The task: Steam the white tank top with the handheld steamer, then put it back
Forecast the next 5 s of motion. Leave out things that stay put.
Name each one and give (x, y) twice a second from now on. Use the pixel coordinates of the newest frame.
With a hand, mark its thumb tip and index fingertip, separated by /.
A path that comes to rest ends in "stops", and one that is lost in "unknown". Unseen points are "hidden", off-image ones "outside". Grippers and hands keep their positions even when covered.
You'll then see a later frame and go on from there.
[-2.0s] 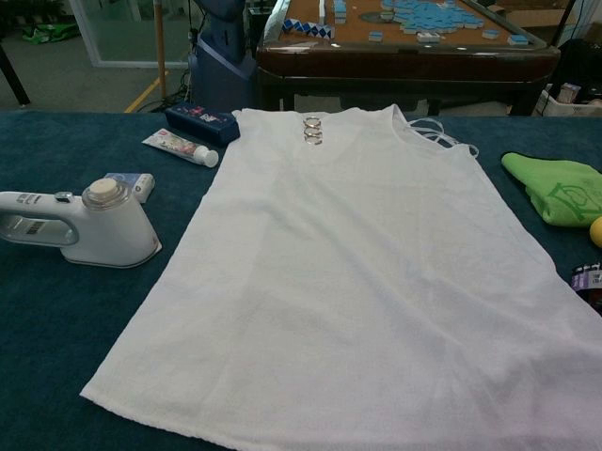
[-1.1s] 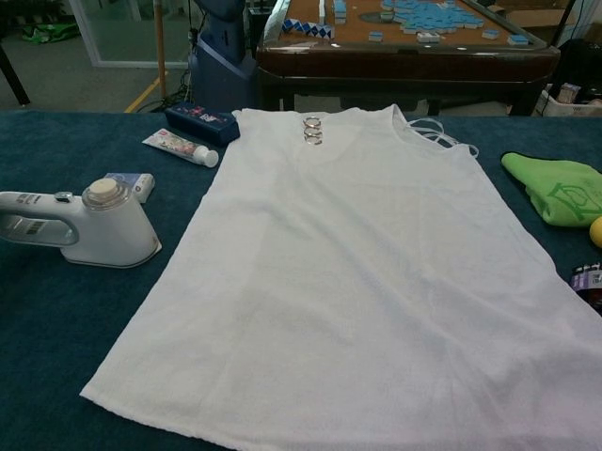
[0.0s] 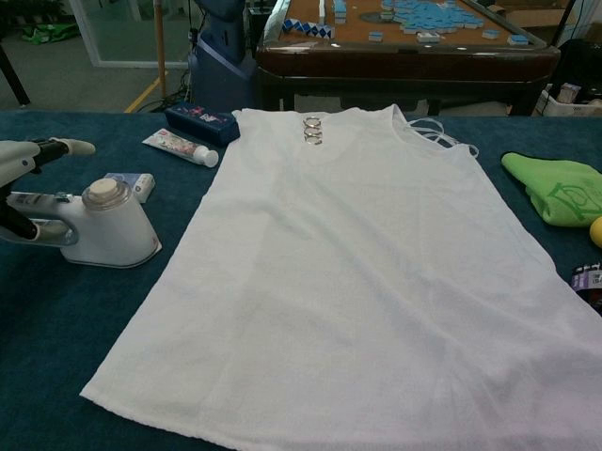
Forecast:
white handheld steamer: (83, 225) (97, 216) (100, 213) (108, 210) (119, 207) (123, 207) (119, 203) (105, 183) (127, 173) (201, 191) (239, 210)
left robot hand: (67, 228)/(94, 150) (72, 215)/(97, 156) (77, 210)/(99, 160) (87, 207)/(104, 169) (99, 209)/(110, 176) (105, 212)/(111, 183) (101, 208)/(106, 178) (88, 188)/(89, 157) (110, 178)/(109, 143) (182, 192)/(184, 157) (221, 206)/(224, 174)
right robot hand: outside outside outside outside outside outside outside outside outside (600, 317)/(530, 209) (579, 381)/(498, 278)

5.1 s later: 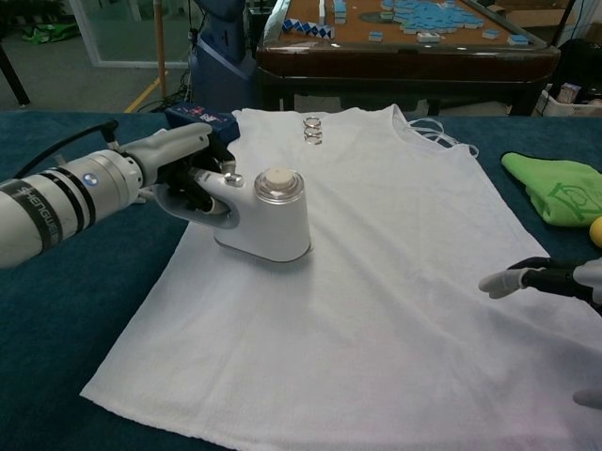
white handheld steamer: (244, 212) (235, 218) (254, 223) (258, 231) (249, 218) (257, 231) (263, 232) (245, 211) (240, 223) (249, 253) (245, 251)
left robot hand: (227, 209)/(229, 177) (219, 215)/(221, 184) (238, 221)/(240, 189) (243, 230)/(245, 197) (236, 219)/(234, 187) (242, 232)/(243, 201) (249, 233)/(250, 201) (233, 213)/(232, 183) (227, 224)/(227, 192) (232, 251)/(237, 217) (229, 249)/(233, 215)
right robot hand: (574, 397)/(490, 296) (574, 428)/(488, 319) (577, 436)/(493, 326) (576, 443)/(491, 331) (569, 431)/(491, 330) (570, 428)/(493, 329) (572, 426)/(495, 328) (571, 424)/(495, 326) (570, 424)/(494, 325) (570, 425)/(493, 326) (558, 419)/(483, 321)

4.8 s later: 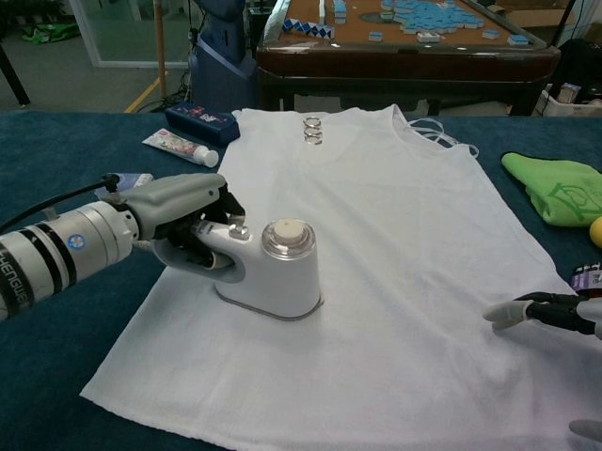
white handheld steamer: (248, 265) (240, 229) (242, 236) (247, 236) (246, 221) (249, 244) (248, 251) (234, 229) (210, 198) (117, 172) (72, 200)
left robot hand: (230, 262)/(237, 226) (227, 229)/(228, 197) (228, 236)/(230, 203) (232, 235)/(234, 202) (232, 222)/(233, 190) (233, 244)/(236, 210) (231, 249)/(236, 215) (220, 228)/(222, 196) (194, 201)/(195, 167) (101, 178)/(99, 140) (54, 201)/(56, 167)
right robot hand: (569, 426)/(493, 327) (541, 409)/(469, 311) (503, 403)/(434, 306) (480, 402)/(413, 309) (480, 406)/(413, 317) (480, 407)/(413, 318) (482, 408)/(414, 320) (485, 410)/(414, 318) (490, 392)/(419, 285) (532, 314)/(462, 187) (600, 195)/(544, 75)

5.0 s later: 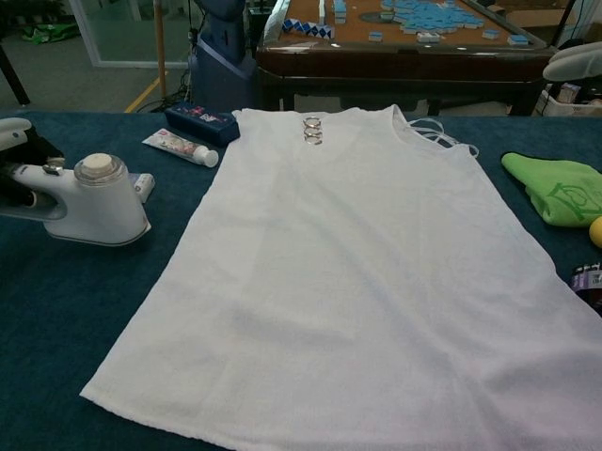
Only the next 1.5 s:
white handheld steamer: (72, 200) (56, 219) stops
left robot hand: (54, 201)/(56, 167) (33, 224)/(55, 187) outside outside
right robot hand: (600, 195)/(544, 75) (600, 188)/(562, 65) outside outside

